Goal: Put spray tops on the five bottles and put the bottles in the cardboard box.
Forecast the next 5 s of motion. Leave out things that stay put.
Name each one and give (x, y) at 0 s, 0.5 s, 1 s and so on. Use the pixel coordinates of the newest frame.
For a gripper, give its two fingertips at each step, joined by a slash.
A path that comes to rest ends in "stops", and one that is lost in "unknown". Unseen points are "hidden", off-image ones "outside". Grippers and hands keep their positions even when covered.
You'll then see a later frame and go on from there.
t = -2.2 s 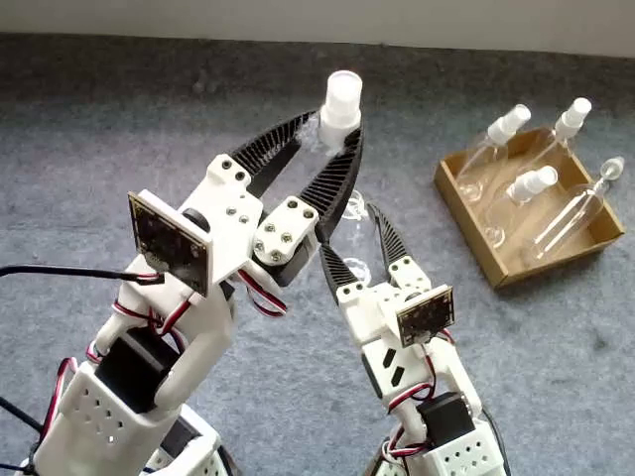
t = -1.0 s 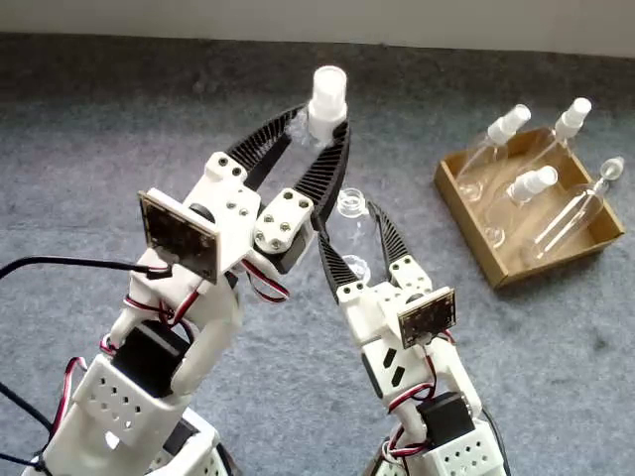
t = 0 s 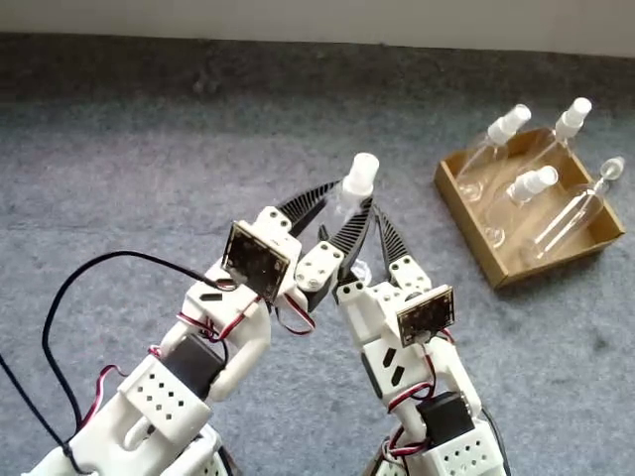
white spray top: (359, 180) (358, 185) (357, 190) (355, 195) (358, 194) (354, 196) (353, 197) (373, 192) (414, 184) (467, 187) (573, 115)
clear plastic bottle: (352, 242) (352, 242) (352, 242) (352, 242) (354, 242) (350, 243) (350, 243) (369, 238) (405, 231) (447, 220) (545, 165)
left gripper: (340, 180)/(372, 197) (340, 185)/(371, 201) (339, 189)/(371, 205) (338, 193)/(370, 209) (340, 192)/(373, 208) (335, 196)/(379, 221) (305, 199)/(355, 225) (232, 218)/(247, 225) (167, 245)/(184, 246) (199, 278)/(205, 277) (207, 300)/(213, 299)
right gripper: (322, 226)/(374, 204) (323, 226)/(374, 204) (324, 225)/(374, 204) (324, 225)/(374, 203) (326, 225)/(378, 206) (322, 227)/(372, 206) (322, 227)/(370, 204) (340, 219)/(390, 201) (378, 209)/(432, 198) (414, 197)/(493, 194) (514, 134)/(589, 142)

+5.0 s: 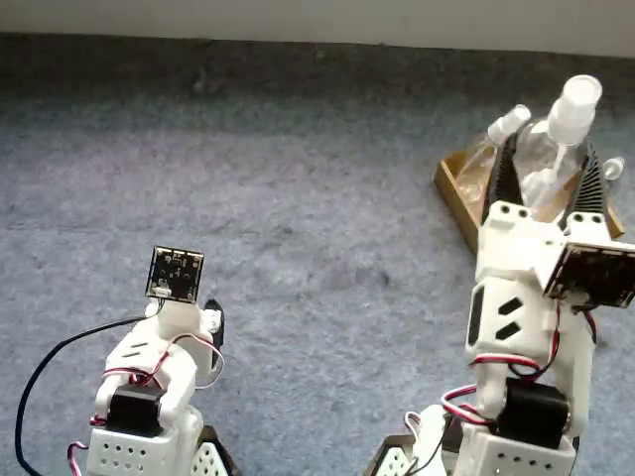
white spray top: (573, 115) (585, 134) (598, 154) (604, 168) (589, 172) (568, 178) (565, 189) (557, 203) (558, 208) (566, 225) (564, 231)
clear plastic bottle: (545, 165) (557, 181) (570, 197) (576, 208) (563, 213) (545, 222) (544, 233) (540, 244) (540, 247) (540, 255) (537, 259)
clear bottle with white spray top: (488, 158) (488, 158) (488, 158) (488, 158) (489, 158) (496, 156) (511, 150) (520, 159) stops
clear bottle with white spray top: (549, 149) (549, 149) (549, 149) (549, 149) (551, 149) (554, 151) (554, 157) (571, 171) (575, 174) stops
clear bottle with white spray top: (513, 206) (512, 207) (511, 207) (510, 206) (505, 199) (495, 192) (484, 200) (480, 204) stops
cardboard box: (527, 206) (527, 206) (527, 206) (527, 206) (527, 206) (528, 209) (528, 215) (527, 222) stops
right gripper: (514, 134)/(589, 142) (532, 150)/(599, 161) (549, 166)/(608, 180) (558, 175)/(613, 192) (544, 183)/(596, 200) (526, 200)/(574, 216) (525, 210)/(572, 229) (519, 221)/(566, 240) (519, 224)/(565, 243) (522, 228)/(576, 251) (517, 237)/(580, 259)

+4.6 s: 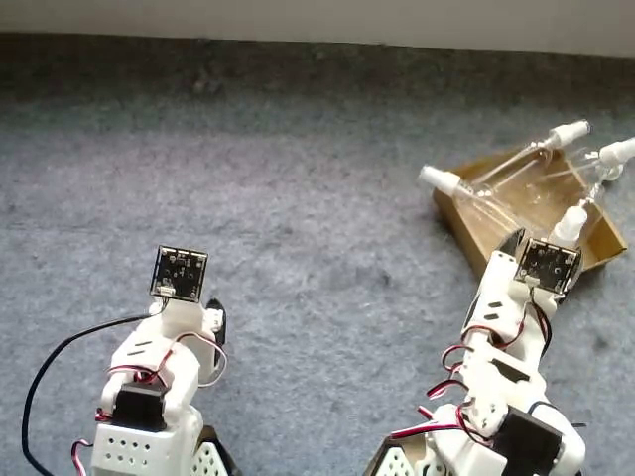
white spray top: (568, 229) (561, 231) (549, 230) stops
left gripper: (209, 300)/(215, 299) (209, 300)/(215, 299) (209, 300)/(215, 299) (209, 300)/(215, 299) (209, 300)/(215, 299) (199, 299)/(206, 298) (189, 297)/(196, 297) (189, 297)/(196, 297) (189, 293)/(196, 291) (189, 292)/(196, 290) (189, 316)/(196, 315)
right gripper: (523, 229)/(578, 253) (517, 236)/(582, 257) (519, 230)/(591, 251) (535, 217)/(614, 239) (552, 192)/(606, 205) (533, 222)/(566, 230) (514, 252)/(525, 255) (481, 250)/(492, 252) (442, 271)/(451, 272) (422, 298)/(429, 298) (417, 308)/(424, 307)

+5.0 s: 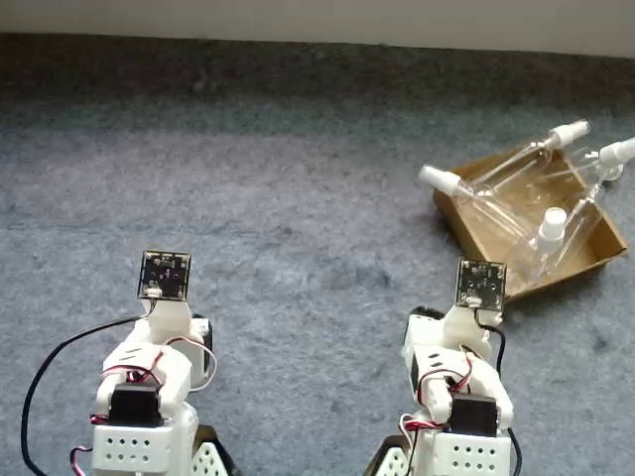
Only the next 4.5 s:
left gripper: (189, 316)/(196, 315) (192, 334)/(198, 334) stops
right gripper: (417, 308)/(424, 307) (405, 332)/(412, 331) stops

